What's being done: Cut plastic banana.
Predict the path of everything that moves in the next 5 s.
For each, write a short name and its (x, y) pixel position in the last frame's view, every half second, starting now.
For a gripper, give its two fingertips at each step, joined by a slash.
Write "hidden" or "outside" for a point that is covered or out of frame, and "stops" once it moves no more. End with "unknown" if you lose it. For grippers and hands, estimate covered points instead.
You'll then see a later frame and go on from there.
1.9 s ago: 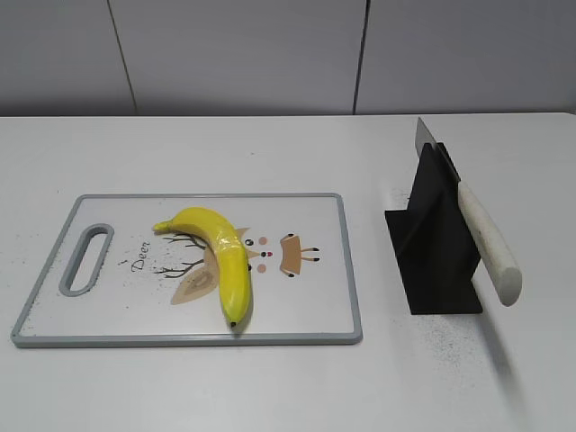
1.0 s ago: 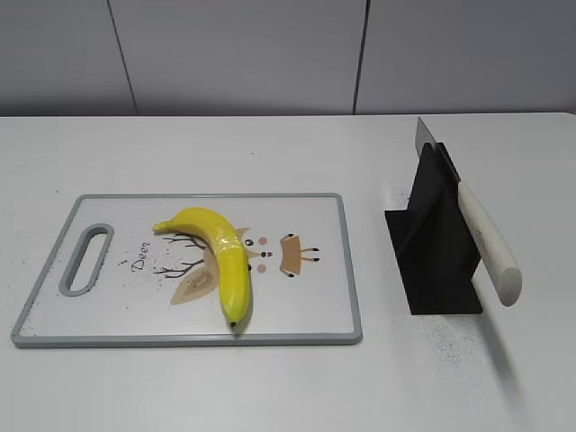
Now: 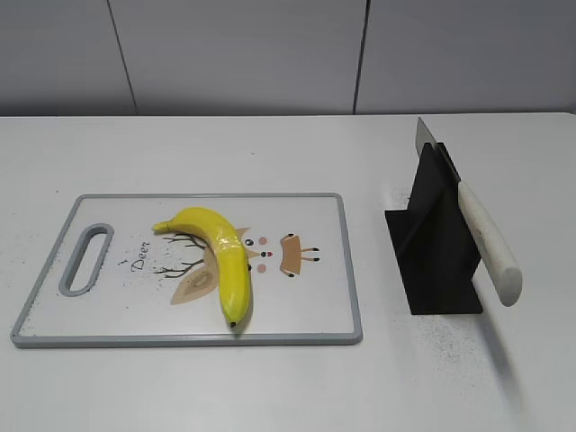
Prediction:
knife with white handle: (464, 203) (464, 203) (464, 203) (464, 203) (464, 203) (464, 203) (467, 201) (486, 180) (485, 134) (428, 106) (347, 125)
robot's right gripper: outside outside outside (495, 239)/outside (458, 271)/(531, 263) (486, 278)/(506, 276) (487, 271)/(508, 270) (517, 230)/(539, 229) (519, 169)/(541, 167) (494, 136)/(512, 128) (445, 156)/(451, 141)

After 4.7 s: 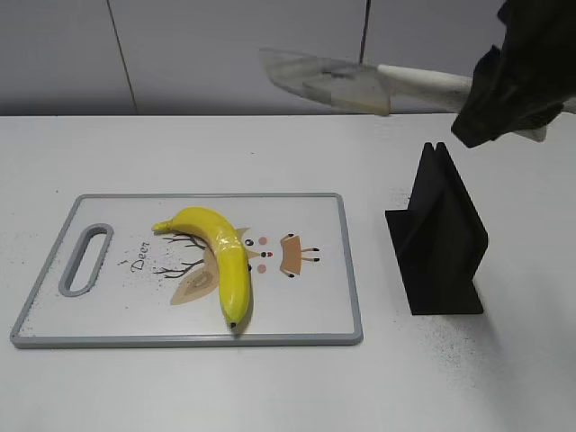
knife with white handle: (397, 92) (309, 150) (252, 159) (233, 154) (233, 151) (234, 176) (240, 198) (245, 186) (250, 166) (257, 159) (277, 135)
robot's left gripper: outside outside (64, 96)/(64, 143) (120, 152)/(105, 194) (127, 166)/(126, 169) (125, 187)/(125, 188) (157, 263)/(157, 264) (155, 233)/(155, 233) (144, 203)/(144, 206) (162, 171)/(160, 219) (124, 94)/(156, 128)
robot's right gripper: (470, 131)/(482, 119) (412, 160)/(415, 145) (343, 157)/(343, 144) (342, 160)/(341, 148) (342, 155)/(342, 144) (333, 182)/(333, 172) (346, 249)/(346, 237) (350, 213)/(350, 200) (361, 177)/(361, 164) (365, 174)/(365, 162) (375, 148)/(376, 137)

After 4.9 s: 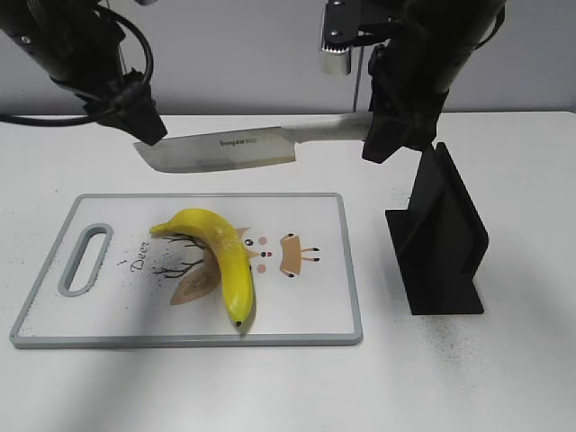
knife with white handle: (270, 143) (312, 93) (390, 85) (471, 108) (496, 158) (495, 182) (497, 177) (480, 195) (471, 205) (468, 206) (466, 206)
robot's left gripper: (133, 100)/(160, 138) outside/(44, 120) outside outside outside stops
robot's right gripper: (373, 153)/(374, 142) (390, 128)/(398, 120) (431, 135)/(447, 133) (524, 171)/(545, 170) (526, 234)/(546, 234) (524, 262)/(544, 263) (523, 246)/(543, 247) (502, 267)/(521, 268) (474, 273)/(517, 275) (485, 196)/(562, 189) outside

